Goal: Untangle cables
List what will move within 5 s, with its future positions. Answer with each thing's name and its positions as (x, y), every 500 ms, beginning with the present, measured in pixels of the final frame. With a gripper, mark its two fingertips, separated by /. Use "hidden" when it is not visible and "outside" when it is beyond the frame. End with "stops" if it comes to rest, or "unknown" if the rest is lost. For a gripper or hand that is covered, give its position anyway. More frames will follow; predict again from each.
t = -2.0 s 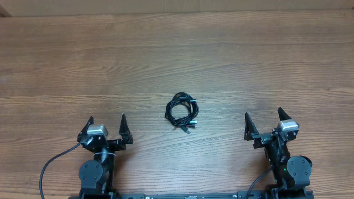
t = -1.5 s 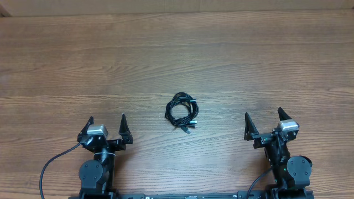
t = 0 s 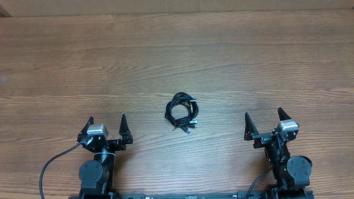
robot's left gripper: (95, 118)/(123, 115) (95, 118)/(123, 115) (99, 117)/(128, 116) (96, 114)/(126, 114) (103, 103)/(133, 104) (134, 94)/(162, 101) (152, 100)/(177, 107) (152, 107)/(176, 113) (152, 110)/(175, 115) (154, 106)/(178, 112) (158, 108)/(175, 112)

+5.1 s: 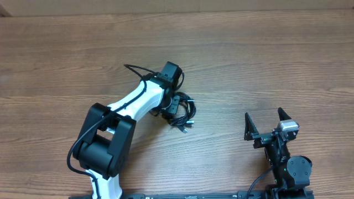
black coiled cable bundle: (180, 111) (186, 107) (198, 104) (205, 104) (209, 103) (215, 108) (216, 110) (219, 114) (222, 118) (218, 112) (218, 109)
robot's left gripper: (164, 109)/(169, 110) (172, 109)/(173, 109) (186, 101)/(186, 101) (192, 99)/(192, 99) (201, 100)/(201, 100) (206, 102)/(206, 102) (207, 103)/(207, 103) (213, 110)/(213, 110) (216, 114)/(216, 114) (213, 109)/(213, 109) (208, 101)/(208, 101)
robot's right gripper: (247, 114)/(277, 109) (247, 114)/(277, 109) (247, 114)/(277, 109) (242, 116)/(263, 111) (237, 118)/(252, 114) (232, 108)/(249, 113) (232, 110)/(250, 116) (237, 111)/(257, 118) (248, 118)/(271, 129) (243, 112)/(266, 119) (229, 118)/(250, 115)

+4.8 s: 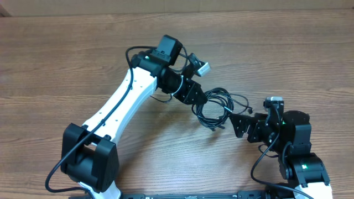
black coiled cable bundle: (216, 108) (221, 109) (225, 109) (221, 98) (217, 86) (215, 75) (212, 68) (210, 70) (208, 77) (214, 77) (221, 77)
robot's left gripper: (206, 101)/(206, 101) (213, 103)/(213, 103) (216, 102)/(216, 102) (205, 85)/(205, 85) (211, 81)/(211, 81) (205, 68)/(206, 68) (209, 69)/(209, 69) (206, 68)/(206, 68) (202, 75)/(202, 75) (213, 75)/(213, 75) (221, 73)/(221, 73)
robot's right gripper: (231, 116)/(253, 115) (231, 117)/(253, 117) (242, 117)/(265, 124) (230, 108)/(249, 112) (226, 103)/(243, 105) (230, 93)/(240, 101) (230, 91)/(238, 102) (230, 92)/(238, 103) (229, 93)/(236, 104) (230, 91)/(237, 102) (230, 90)/(238, 106)

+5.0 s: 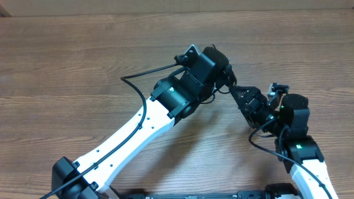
black coiled cable bundle: (221, 77) (222, 71) (223, 66) (222, 68) (234, 72) (243, 75) (241, 76) (237, 75) (220, 66) (217, 71) (235, 92)
robot's left gripper: (221, 73)/(221, 73) (222, 72)/(223, 72) (217, 70)/(217, 70) (215, 71)/(216, 71) (226, 80)/(227, 80) (233, 81)/(233, 81) (232, 84)/(232, 84) (223, 78)/(223, 78) (202, 63)/(202, 63) (213, 79)/(213, 79) (222, 89)/(222, 89)
robot's right gripper: (230, 90)/(238, 106) (233, 98)/(244, 114) (230, 96)/(241, 109) (225, 100)/(236, 102) (234, 102)/(249, 112) (240, 104)/(257, 117) (250, 109)/(269, 124) (242, 105)/(263, 115) (243, 104)/(265, 110) (242, 101)/(264, 106) (242, 101)/(263, 105)

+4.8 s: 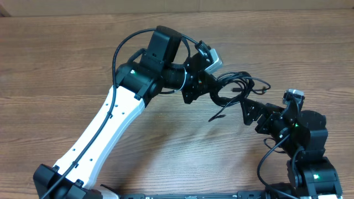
black coiled cable bundle: (234, 91) (237, 94) (240, 98) (242, 99) (241, 97) (238, 96) (241, 97) (244, 98) (246, 99) stops
robot's left gripper: (221, 87)/(221, 87) (230, 94)/(230, 94) (240, 100)/(240, 100) (240, 100)/(240, 100) (231, 85)/(231, 85) (206, 78)/(225, 96) (209, 69)/(228, 92) (236, 86)/(250, 110) (236, 87)/(250, 109) (242, 93)/(255, 116) (247, 103)/(247, 103)
robot's right gripper: (242, 101)/(264, 105) (239, 101)/(260, 104) (241, 102)/(262, 105) (246, 100)/(254, 101) (245, 100)/(245, 100) (244, 101)/(244, 101) (250, 103)/(250, 103) (251, 104)/(251, 104) (250, 104)/(250, 104) (249, 103)/(249, 103) (248, 102)/(248, 102)

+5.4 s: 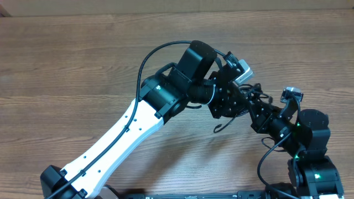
black coiled cable bundle: (244, 102) (244, 101) (248, 98) (256, 93) (254, 90) (245, 113) (237, 108) stops
robot's left gripper: (245, 100)/(249, 105) (246, 101)/(246, 101) (261, 88)/(261, 88) (273, 86)/(273, 86) (256, 71)/(256, 71) (239, 48)/(239, 48) (224, 70)/(228, 72) (212, 98)/(223, 116) (222, 107)/(227, 129) (226, 106)/(229, 128) (234, 122)/(234, 122)
robot's right gripper: (248, 102)/(248, 102) (246, 102)/(246, 102) (241, 100)/(254, 103) (250, 96)/(264, 101) (251, 94)/(264, 100) (261, 113)/(261, 113) (251, 106)/(273, 119) (252, 100)/(268, 118) (255, 96)/(268, 117) stops

